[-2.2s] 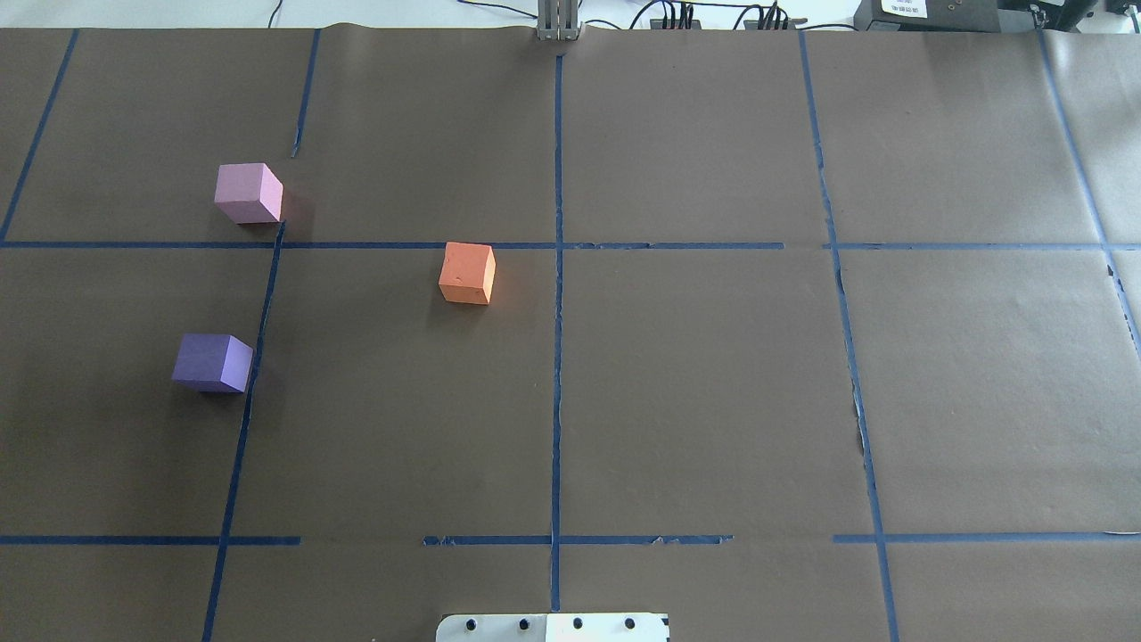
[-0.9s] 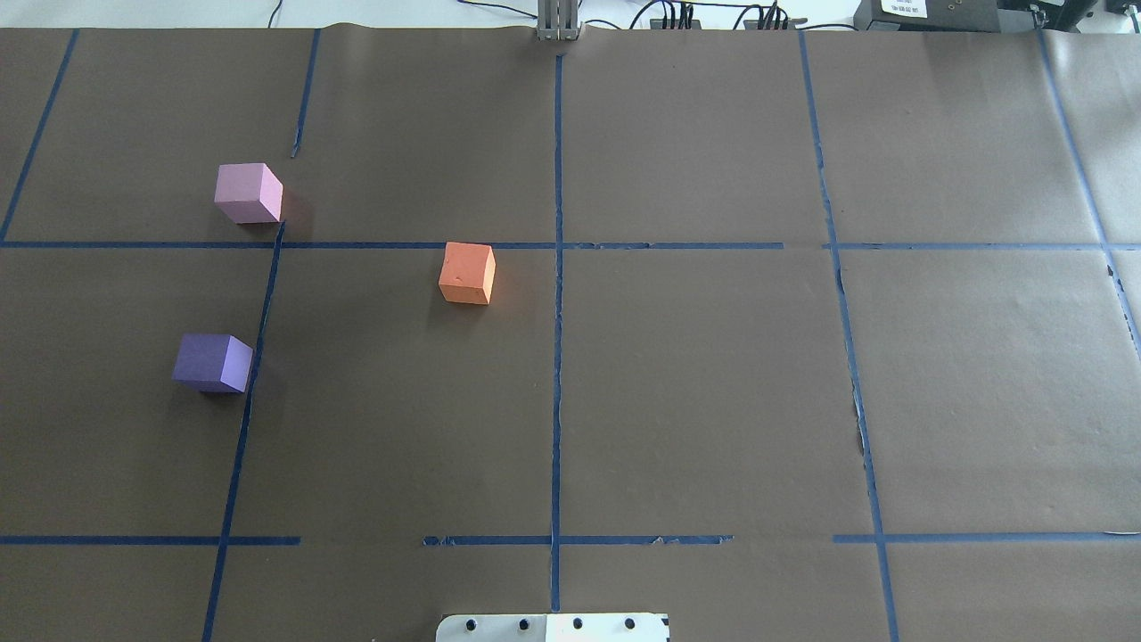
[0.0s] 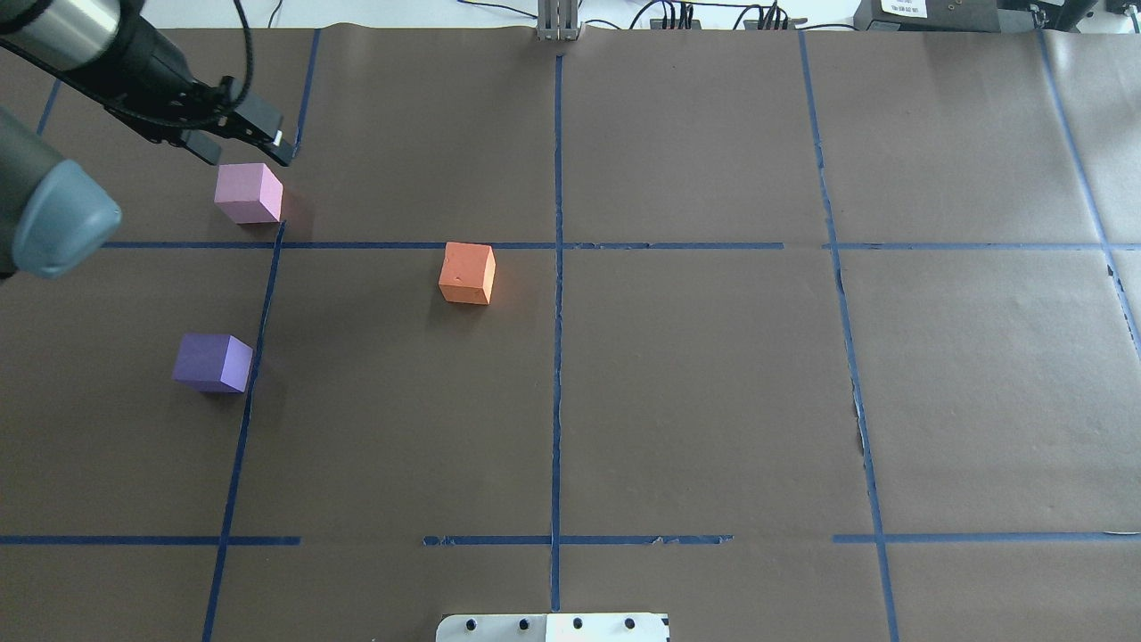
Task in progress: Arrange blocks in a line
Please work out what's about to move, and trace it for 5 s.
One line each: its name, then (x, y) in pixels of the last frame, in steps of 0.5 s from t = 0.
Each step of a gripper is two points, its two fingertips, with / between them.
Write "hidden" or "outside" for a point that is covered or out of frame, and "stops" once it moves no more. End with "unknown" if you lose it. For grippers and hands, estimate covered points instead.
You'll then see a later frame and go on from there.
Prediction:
orange block: (467, 273) (467, 273) (467, 273) (467, 273) (467, 273) (467, 273) (467, 273) (461, 266) (429, 241) (340, 244) (281, 244)
black robot gripper: (289, 160)/(217, 160) (432, 218)/(354, 221) (483, 250)/(406, 249) (499, 280)/(425, 276) (503, 281)/(430, 276) (503, 278)/(432, 273) (500, 276)/(434, 271) (487, 268)/(436, 263) (454, 241)/(402, 234) (363, 241)/(311, 233) (303, 243)/(252, 234)

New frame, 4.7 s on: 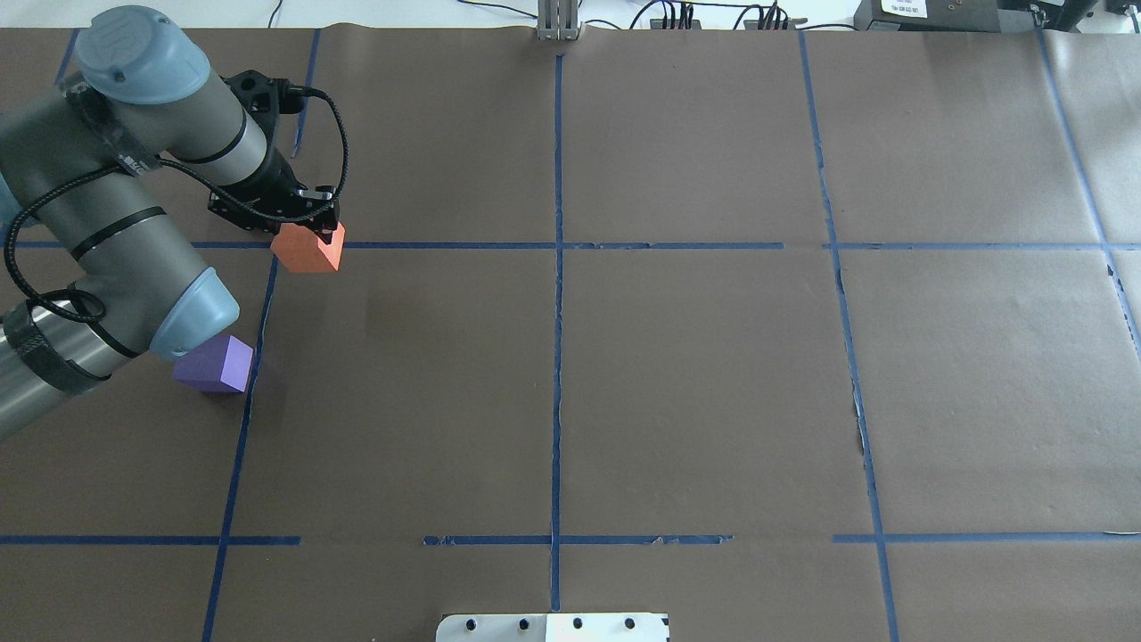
orange block: (308, 243) (257, 246) (233, 261) (229, 266) stops
black robot gripper: (332, 241)/(280, 232) (279, 244)/(229, 235) (251, 261)/(203, 250) (248, 266)/(199, 256) (245, 271)/(196, 258) (255, 266)/(187, 259) (224, 206)/(154, 197) (136, 168)/(60, 163) outside outside outside

